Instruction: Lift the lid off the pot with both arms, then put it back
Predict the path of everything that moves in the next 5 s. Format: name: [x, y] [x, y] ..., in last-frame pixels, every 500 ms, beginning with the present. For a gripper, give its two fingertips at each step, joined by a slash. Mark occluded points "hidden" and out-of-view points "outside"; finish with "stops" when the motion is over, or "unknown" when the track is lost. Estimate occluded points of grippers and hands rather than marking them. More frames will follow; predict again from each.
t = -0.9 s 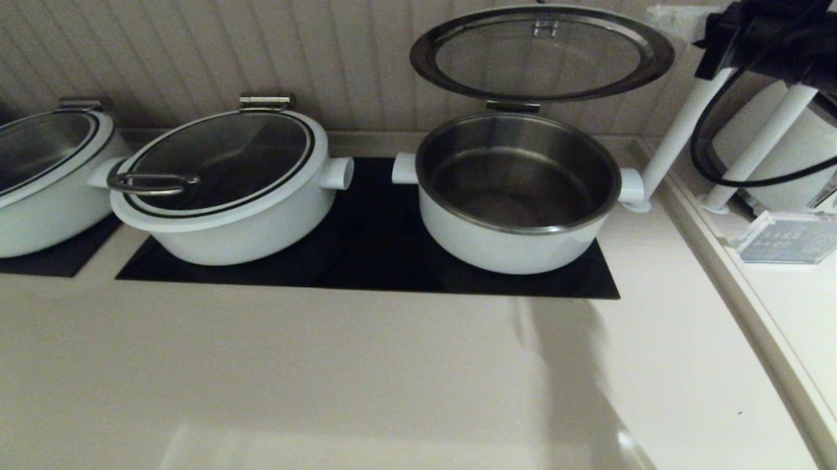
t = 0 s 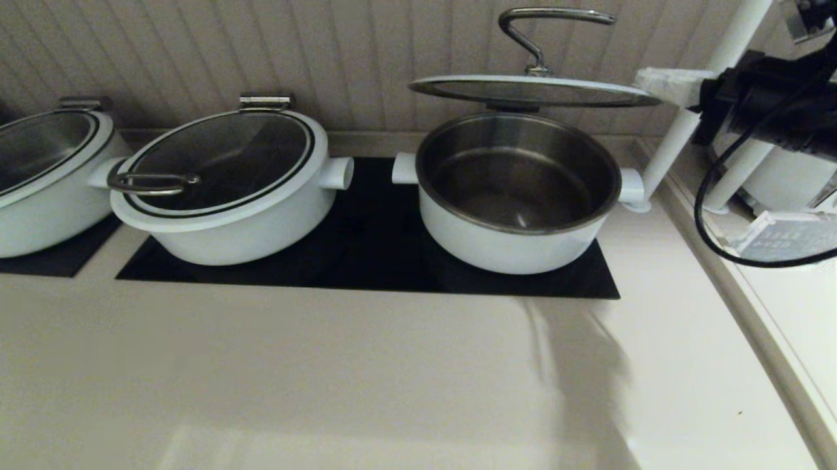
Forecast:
glass pot lid with white rim: [535, 89] [527, 118] [520, 144] [516, 168] stops
robot's right gripper: [634, 85]/[635, 84] [626, 124]/[627, 122] [603, 153]/[604, 152] [577, 202]/[578, 200] [575, 204]/[576, 202] [629, 129]/[631, 128] [694, 115]/[696, 114] [786, 200]/[789, 199] [823, 378]/[827, 378] outside outside

